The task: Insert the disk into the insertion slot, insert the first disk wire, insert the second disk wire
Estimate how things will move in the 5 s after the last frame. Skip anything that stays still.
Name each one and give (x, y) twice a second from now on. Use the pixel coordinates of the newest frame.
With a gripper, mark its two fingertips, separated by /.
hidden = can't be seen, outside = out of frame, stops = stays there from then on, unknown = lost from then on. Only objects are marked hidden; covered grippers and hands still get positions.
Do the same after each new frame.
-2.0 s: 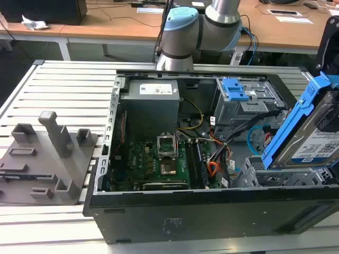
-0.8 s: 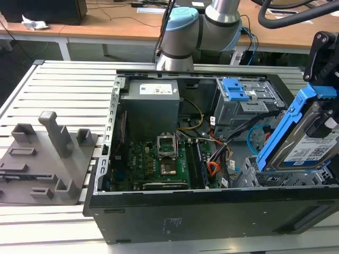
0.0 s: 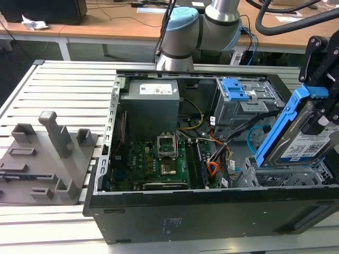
hard disk in blue caddy: (309, 130) (307, 131) (305, 133) (301, 135) (298, 139) (294, 143) (291, 147) (286, 154) (279, 164) (271, 176) (268, 181)
gripper: (299, 116)/(308, 129) (298, 117)/(307, 130) (295, 118)/(303, 131) (291, 121)/(299, 134) (289, 125)/(296, 138) (286, 128)/(294, 141) (283, 133)/(290, 146) (280, 137)/(287, 149) (279, 138)/(286, 151) (279, 138)/(286, 151) (282, 144)/(283, 145)

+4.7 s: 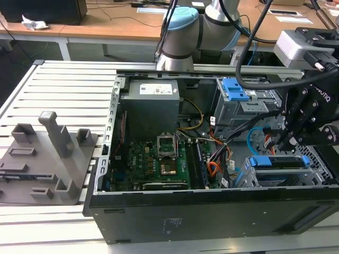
gripper: (280, 140)/(285, 149) (282, 144)/(282, 145) (291, 145)/(291, 145) (294, 149)/(294, 149) (295, 149)/(295, 150) (295, 149)/(295, 149) (293, 147)/(296, 152) (297, 142)/(303, 151) (293, 132)/(298, 140) (287, 126)/(292, 134) (280, 124)/(284, 132)

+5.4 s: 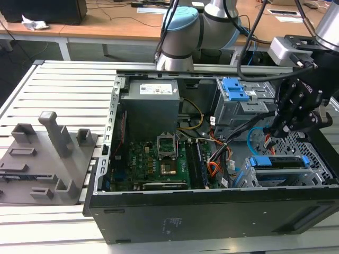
red and orange power wire: (270, 144) (270, 144) (270, 144) (270, 144) (274, 147) (277, 149) stops
gripper: (275, 127)/(279, 135) (274, 128)/(278, 135) (276, 130)/(277, 133) (278, 134)/(279, 137) (284, 145)/(285, 148) (287, 147)/(289, 150) (290, 150)/(292, 153) (291, 151)/(292, 153) stops

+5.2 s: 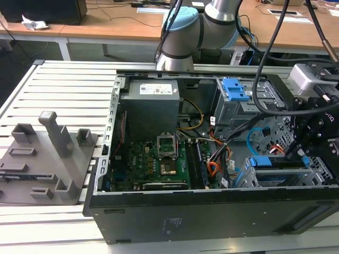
gripper: (290, 153)/(292, 156) (290, 151)/(293, 157) (296, 144)/(299, 150) (297, 146)/(298, 147) (293, 147)/(293, 147) (284, 147)/(284, 147) (284, 147)/(284, 147) (284, 147)/(284, 147) (281, 142)/(286, 151) (276, 132)/(281, 141) (275, 128)/(279, 136)

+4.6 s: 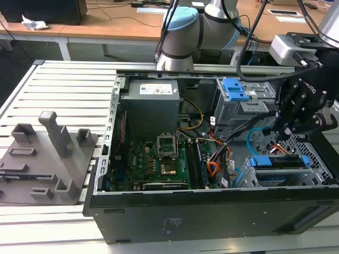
blue SATA data wire: (254, 137) (254, 137) (254, 137) (254, 137) (254, 137) (254, 137) (255, 138) (255, 138) (256, 140) (259, 143) (263, 145)
gripper: (276, 131)/(280, 139) (275, 128)/(280, 136) (274, 127)/(280, 135) (271, 124)/(277, 131) (264, 124)/(270, 131) (260, 125)/(266, 132) (260, 126)/(265, 133) (262, 128)/(264, 131) (265, 136)/(267, 138) (270, 144)/(272, 146) (275, 148)/(277, 151)

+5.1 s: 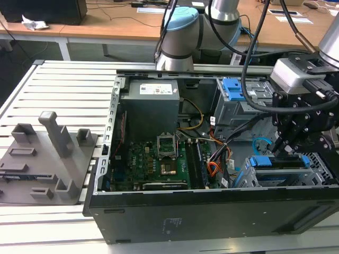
gripper: (276, 149)/(278, 152) (279, 151)/(281, 154) (279, 151)/(281, 154) (279, 151)/(281, 154) (279, 151)/(280, 154) (279, 151)/(280, 154) (279, 151)/(280, 154) (278, 152)/(280, 155) (278, 153)/(279, 156) (278, 151)/(281, 157) (286, 140)/(288, 144)

